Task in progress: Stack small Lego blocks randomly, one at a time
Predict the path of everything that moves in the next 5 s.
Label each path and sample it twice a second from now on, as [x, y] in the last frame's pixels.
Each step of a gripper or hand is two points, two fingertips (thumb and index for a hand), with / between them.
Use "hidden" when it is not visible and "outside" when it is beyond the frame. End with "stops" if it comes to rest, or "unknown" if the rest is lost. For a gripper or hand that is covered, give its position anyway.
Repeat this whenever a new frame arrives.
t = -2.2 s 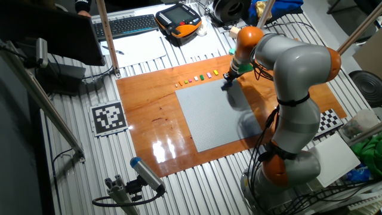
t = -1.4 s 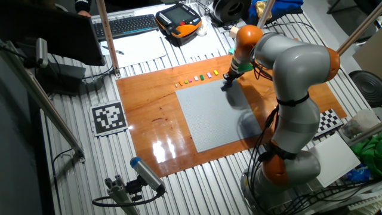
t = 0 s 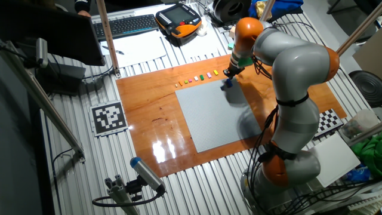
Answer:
gripper: [229, 78]/[229, 78] [224, 72]/[224, 72] [218, 69]/[221, 68] [214, 67]/[218, 65] [214, 69]/[218, 68] [215, 71]/[217, 70] [214, 71]/[218, 70] [214, 72]/[218, 70] stops

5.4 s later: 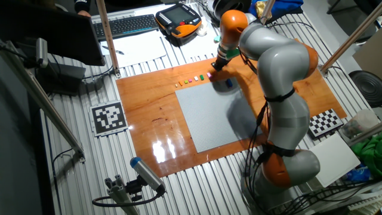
yellow Lego brick: [218, 70] [224, 72] [229, 75] [229, 79] stops
gripper: [217, 70]/[220, 69] [226, 72]/[229, 71] [227, 77]/[229, 77] [227, 79]/[230, 78] stops

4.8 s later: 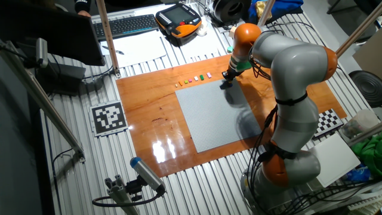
gripper: [227, 80]/[229, 80] [227, 80]/[229, 80] [227, 80]/[230, 80] [227, 80]/[229, 80] [226, 80]/[231, 79] [227, 78]/[229, 77] [228, 79]/[228, 79] [228, 79]/[228, 79] [227, 74]/[227, 74] [221, 70]/[221, 70] [217, 71]/[217, 71]

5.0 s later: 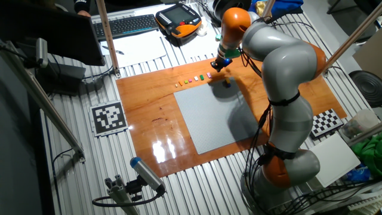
human hand: [91, 17]/[87, 21] [91, 17]/[87, 21] [91, 17]/[87, 21] [91, 17]/[87, 21] [91, 17]/[87, 21] [91, 17]/[87, 21] [91, 17]/[87, 21] [91, 17]/[87, 21] [91, 17]/[87, 21] [91, 17]/[87, 21] [98, 11]/[94, 16]
gripper: [217, 71]/[217, 71] [217, 71]/[217, 71] [213, 72]/[217, 71] [209, 74]/[213, 72] [207, 75]/[211, 74] [207, 75]/[211, 74] [207, 75]/[210, 74] [208, 75]/[209, 74] [212, 72]/[212, 72] stops

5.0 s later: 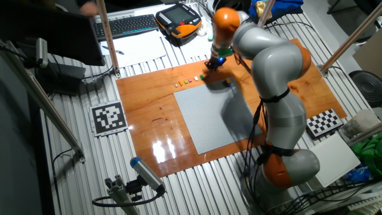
human hand: [98, 11]/[94, 16] [170, 35]/[177, 41] [204, 70]/[210, 75] [206, 71]/[209, 75] [208, 71]/[208, 75] [203, 66]/[202, 70] [171, 38]/[171, 42] [139, 10]/[140, 14] [129, 5]/[128, 10] [124, 7]/[122, 12] [124, 7]/[122, 12]
gripper: [210, 72]/[213, 71] [212, 69]/[217, 67] [214, 68]/[218, 67] [216, 68]/[218, 67] [217, 68]/[218, 67] [217, 68]/[218, 67] [216, 68]/[218, 67] [211, 70]/[216, 69] [209, 72]/[214, 71] stops

